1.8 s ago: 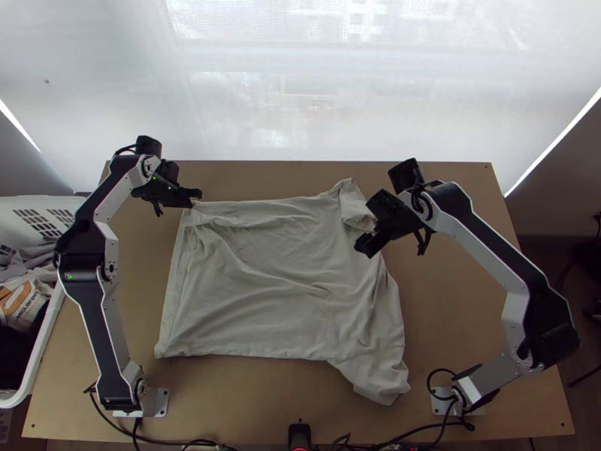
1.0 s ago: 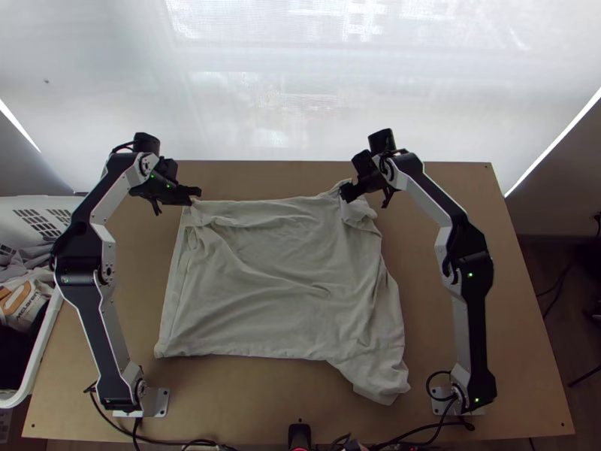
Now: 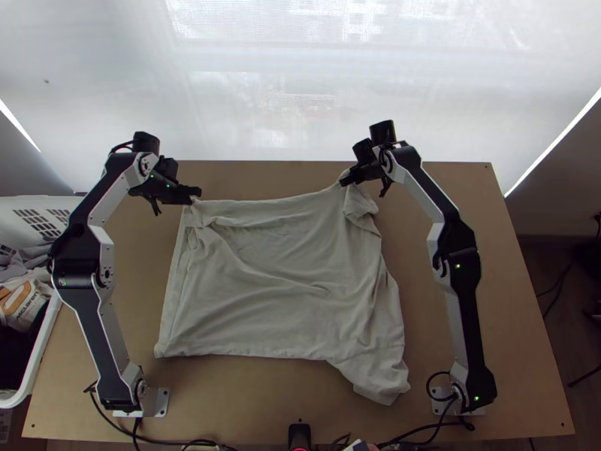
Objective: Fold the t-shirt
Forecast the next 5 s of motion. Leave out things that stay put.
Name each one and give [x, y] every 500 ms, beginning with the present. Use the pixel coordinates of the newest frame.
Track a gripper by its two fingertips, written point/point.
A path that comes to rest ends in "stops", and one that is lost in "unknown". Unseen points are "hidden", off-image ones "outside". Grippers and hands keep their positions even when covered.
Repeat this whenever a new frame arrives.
light beige t-shirt: [289, 282] [288, 275] [286, 261] [284, 253] [284, 257] [284, 263] [284, 272] [284, 277] stops
robot's left gripper: [190, 203]/[190, 203] [186, 193]/[186, 193] [180, 174]/[180, 174] [185, 166]/[185, 166] [186, 174]/[186, 174] [179, 189]/[179, 189] [179, 208]/[179, 208] [179, 228]/[179, 228] [181, 244]/[181, 244] [181, 253]/[181, 253] [179, 258]/[184, 257]
robot's right gripper: [350, 174]/[350, 174] [355, 158]/[355, 158] [356, 147]/[356, 147] [359, 146]/[359, 145] [359, 151]/[359, 151] [367, 176]/[367, 176] [368, 207]/[369, 207] [369, 232]/[369, 232] [368, 257]/[368, 257] [366, 270]/[366, 270] [360, 279]/[373, 267]

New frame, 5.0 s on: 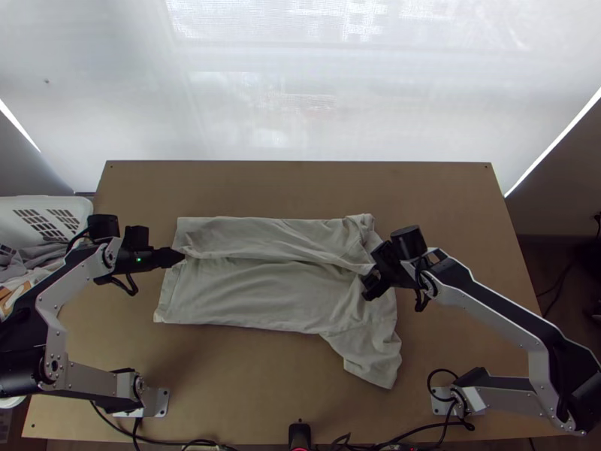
light beige t-shirt: [285, 280] [285, 280] [285, 280] [285, 280] [285, 280] [285, 280] [285, 279] [285, 279] [280, 272] [279, 265] [279, 256]
robot's left gripper: [179, 258]/[184, 257] [159, 272]/[181, 273] [150, 304]/[172, 309] [152, 313]/[173, 319] [165, 314]/[167, 314] [166, 314]/[166, 314] [168, 313]/[168, 313] [168, 310]/[168, 310] [164, 293]/[164, 293] [164, 280]/[164, 280] [160, 259]/[160, 259]
robot's right gripper: [360, 279]/[373, 267] [373, 275]/[399, 255] [384, 277]/[412, 256] [381, 287]/[408, 265] [378, 305]/[402, 280] [379, 370]/[389, 334] [373, 392]/[374, 355] [364, 362]/[364, 357] [359, 315]/[359, 315] [361, 276]/[361, 276] [369, 244]/[369, 244]

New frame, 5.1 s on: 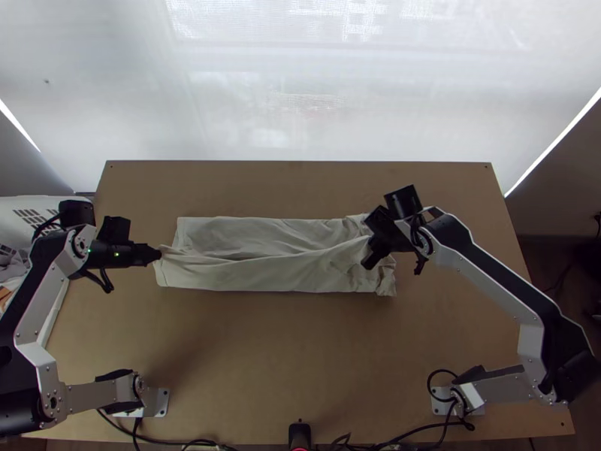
light beige t-shirt: [279, 255] [279, 249] [281, 244] [282, 241] stops
robot's left gripper: [160, 256]/[160, 256] [160, 239]/[160, 239] [164, 226]/[164, 226] [168, 222]/[168, 222] [174, 212]/[174, 212] [178, 218]/[178, 218] [167, 210]/[188, 210] [162, 227]/[187, 230] [161, 237]/[187, 238] [171, 241]/[196, 242] [195, 246]/[196, 246]
robot's right gripper: [369, 240]/[370, 240] [371, 220]/[371, 219] [368, 202]/[368, 202] [371, 199]/[372, 198] [374, 203]/[374, 203] [372, 209]/[372, 208] [363, 209]/[387, 192] [336, 217]/[360, 195] [322, 249]/[343, 226] stops

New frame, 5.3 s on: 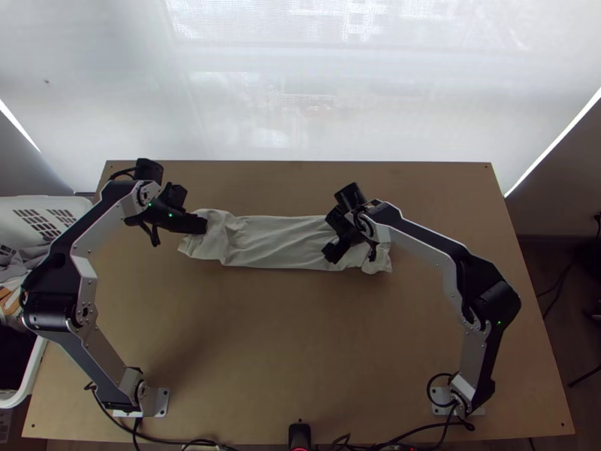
light beige t-shirt: [287, 241] [298, 235] [312, 232] [323, 234] [331, 236] [339, 239] [339, 239] [340, 239] [339, 240] [356, 234] [401, 225]
robot's left gripper: [203, 233]/[204, 233] [222, 202]/[223, 202] [256, 192]/[257, 193] [311, 204]/[312, 205] [349, 214]/[350, 215] [362, 224]/[363, 225] [337, 207]/[354, 225] [283, 219]/[300, 233] [276, 225]/[294, 240] [240, 226]/[260, 240] [212, 235]/[233, 248]
robot's right gripper: [327, 252]/[346, 231] [327, 254]/[347, 233] [339, 226]/[363, 205] [387, 217]/[417, 199] [405, 242]/[437, 227] [407, 252]/[438, 237] [397, 242]/[428, 226] [336, 227]/[360, 205] [308, 255]/[327, 233] [324, 251]/[345, 232] [373, 232]/[397, 219]

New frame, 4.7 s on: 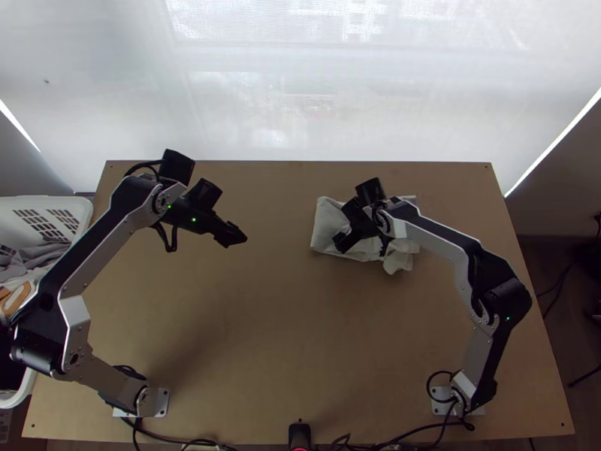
light beige t-shirt: [365, 230] [424, 222] [460, 215] [474, 213] [462, 214] [451, 216] [446, 218] [445, 218] [461, 212] [484, 209] [484, 209]
robot's left gripper: [227, 229]/[247, 242] [206, 242]/[227, 254] [194, 255]/[215, 267] [188, 259]/[209, 271] [187, 260]/[209, 272] [188, 261]/[210, 274] [190, 263]/[211, 276] [189, 264]/[211, 276] [187, 263]/[209, 276] [187, 264]/[209, 276] [179, 262]/[203, 274]
robot's right gripper: [340, 245]/[362, 228] [396, 222]/[422, 214] [433, 202]/[462, 201] [460, 188]/[490, 192] [442, 198]/[472, 200] [417, 206]/[447, 206] [415, 201]/[445, 196] [404, 222]/[431, 212] [430, 206]/[458, 201] [462, 195]/[492, 194] [443, 162]/[475, 160]

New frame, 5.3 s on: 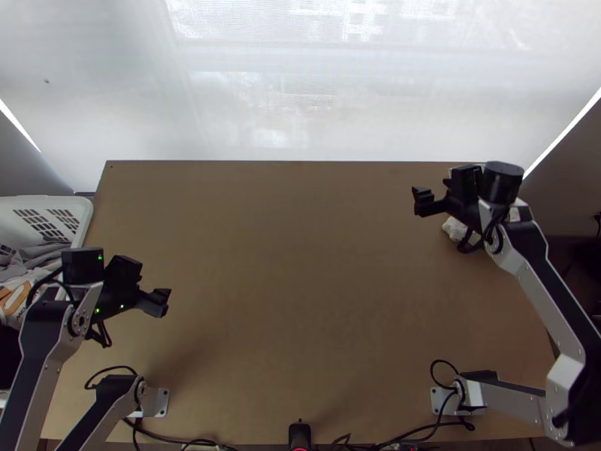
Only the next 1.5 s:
robot's left gripper: [142, 276]/[173, 291] [101, 289]/[139, 293] [112, 287]/[147, 283] [120, 297]/[150, 289]
robot's right gripper: [411, 183]/[445, 176] [413, 255]/[449, 242] [414, 282]/[451, 264] [413, 292]/[448, 274]

